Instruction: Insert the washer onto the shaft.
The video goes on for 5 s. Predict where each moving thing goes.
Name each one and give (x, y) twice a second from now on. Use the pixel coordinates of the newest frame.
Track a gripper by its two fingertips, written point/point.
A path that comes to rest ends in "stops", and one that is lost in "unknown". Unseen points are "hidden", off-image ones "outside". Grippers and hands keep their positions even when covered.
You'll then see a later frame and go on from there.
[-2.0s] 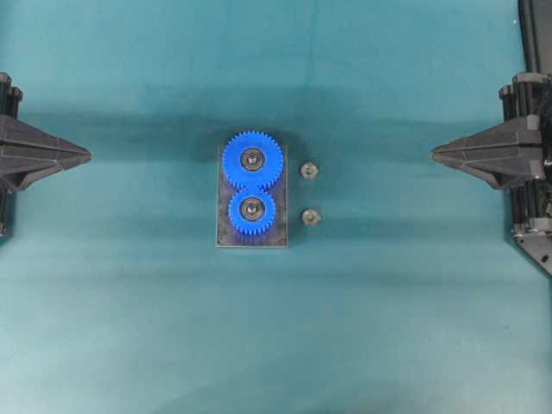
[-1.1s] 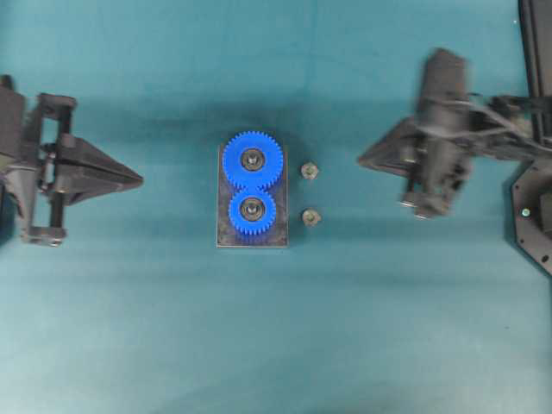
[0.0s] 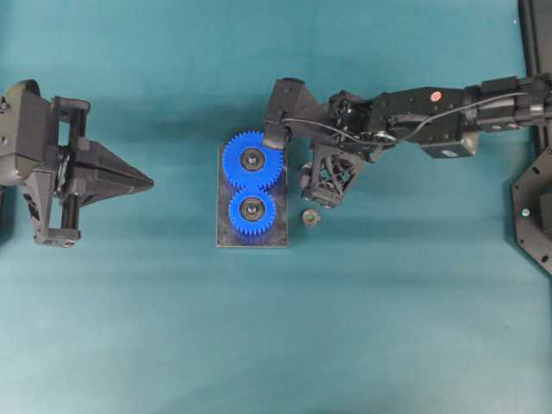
small metal nut: (309, 171) hidden hidden hidden hidden hidden hidden hidden (252, 159) stops
right gripper: (314, 157)/(304, 179) (313, 160)/(304, 178) (312, 163)/(305, 177) (297, 161)/(291, 174) (274, 156)/(268, 169) (258, 153)/(252, 166) (254, 153)/(248, 166) (261, 154)/(255, 169) (291, 159)/(282, 183) (307, 195)/(302, 227) (310, 204)/(304, 232)

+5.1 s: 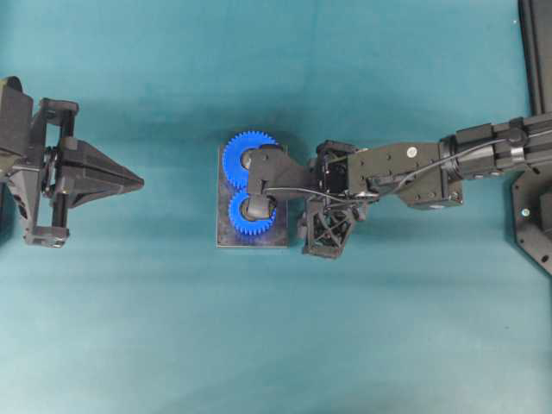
left gripper: (144, 181)/(144, 184) (144, 181)/(144, 184) (144, 181)/(144, 184) (144, 181)/(144, 184) (144, 181)/(144, 183) (143, 180)/(143, 183) (143, 182)/(143, 185) (143, 184)/(143, 186) (142, 186)/(142, 188) (139, 187)/(139, 190) (134, 188)/(134, 190)
right gripper: (310, 204)/(304, 231) (294, 204)/(289, 226) (278, 203)/(274, 221) (262, 202)/(259, 217) (256, 202)/(255, 216) (252, 201)/(252, 217) (258, 195)/(259, 219) (270, 184)/(271, 214) (296, 161)/(293, 196) (327, 152)/(323, 184) (367, 163)/(364, 181)

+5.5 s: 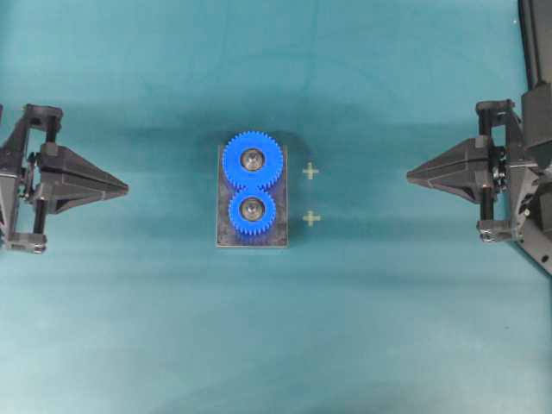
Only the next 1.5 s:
left gripper: (129, 188)/(129, 191) (121, 188)/(121, 191) stops
right gripper: (407, 175)/(407, 179) (410, 177)/(410, 180) (422, 180)/(422, 184) (419, 189)/(419, 192)

